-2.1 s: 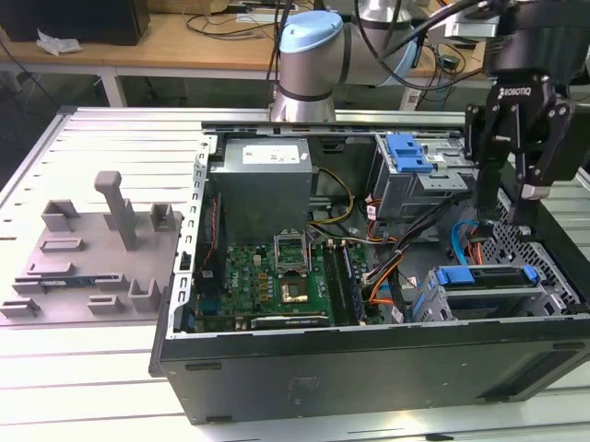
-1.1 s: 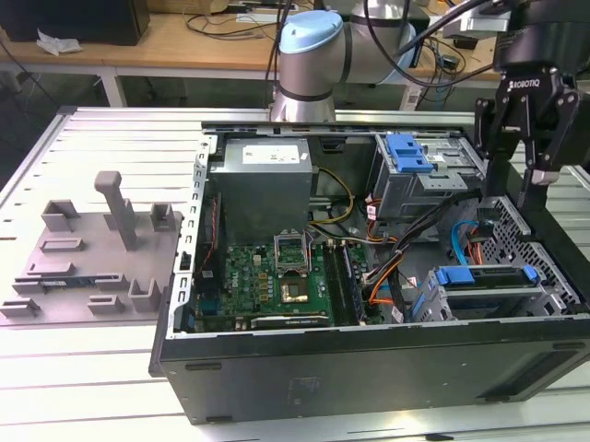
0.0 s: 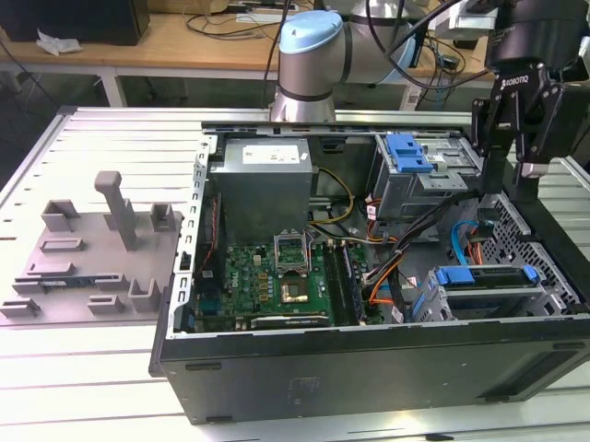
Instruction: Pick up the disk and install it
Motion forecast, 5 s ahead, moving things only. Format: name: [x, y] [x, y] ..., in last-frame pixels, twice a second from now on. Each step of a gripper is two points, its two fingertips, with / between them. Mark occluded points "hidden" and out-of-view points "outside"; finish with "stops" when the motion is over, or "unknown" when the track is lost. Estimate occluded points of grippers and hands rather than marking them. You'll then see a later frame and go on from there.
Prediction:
gripper: [491, 192]/[522, 201] [491, 193]/[518, 202] [502, 192]/[527, 201] [499, 192]/[521, 201] [489, 187]/[509, 195] [488, 188]/[507, 194] [484, 190]/[502, 195] [484, 194]/[496, 198] [489, 196]/[501, 200] [486, 200]/[498, 203] [484, 203]/[496, 206]

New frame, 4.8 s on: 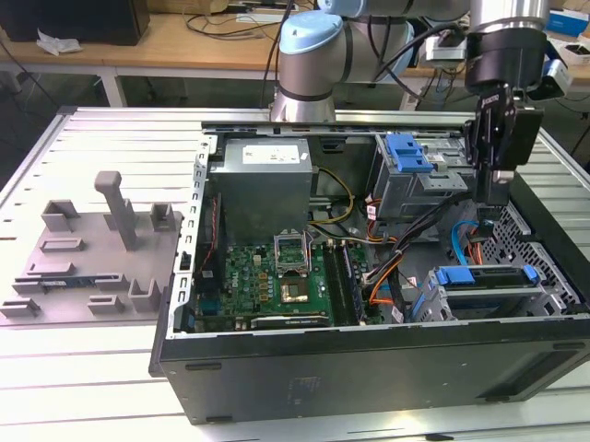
gripper: [485, 202]/[497, 204] [483, 205]/[495, 207] [484, 209]/[496, 210] [483, 211]/[494, 213] [482, 212]/[493, 214] [482, 212]/[493, 213] [482, 211]/[493, 213] [483, 212]/[494, 214] [483, 212]/[494, 214] stops

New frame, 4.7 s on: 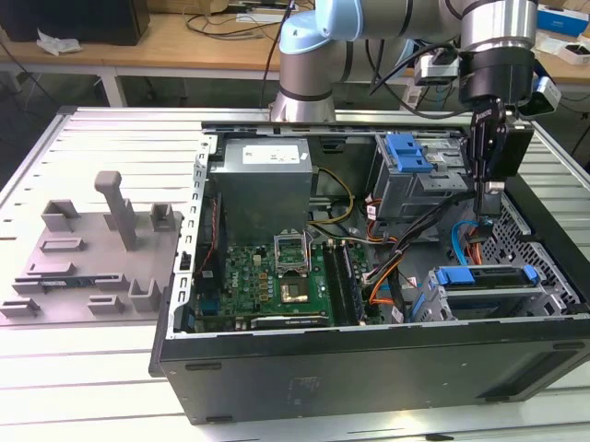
black SATA power connector: [488, 215] [489, 216] [490, 217] [491, 220] [496, 227] [499, 234] [501, 241] stops
gripper: [487, 214]/[489, 215] [487, 214]/[490, 215] [490, 218]/[492, 218] [492, 221]/[495, 221] [496, 225]/[499, 226] [501, 235]/[504, 237] [502, 241]/[505, 243] stops

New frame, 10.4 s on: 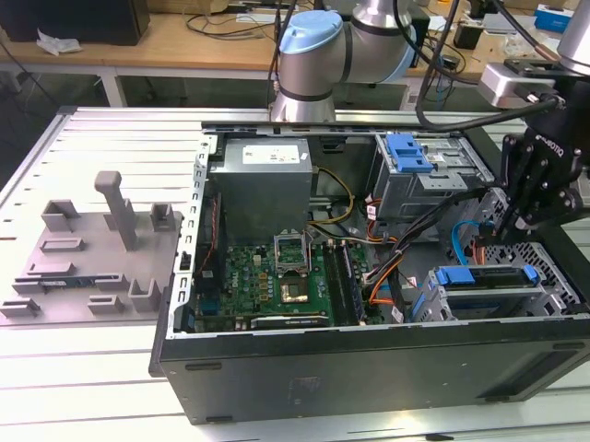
black SATA power connector: [501, 237] [504, 240] [506, 242] [507, 245] [508, 249] [508, 252] [509, 256] stops
gripper: [508, 235]/[510, 239] [509, 238]/[512, 243] [506, 239]/[509, 244] [509, 244]/[512, 249] [509, 249]/[512, 253] [508, 252]/[511, 257] [510, 254]/[513, 259] stops

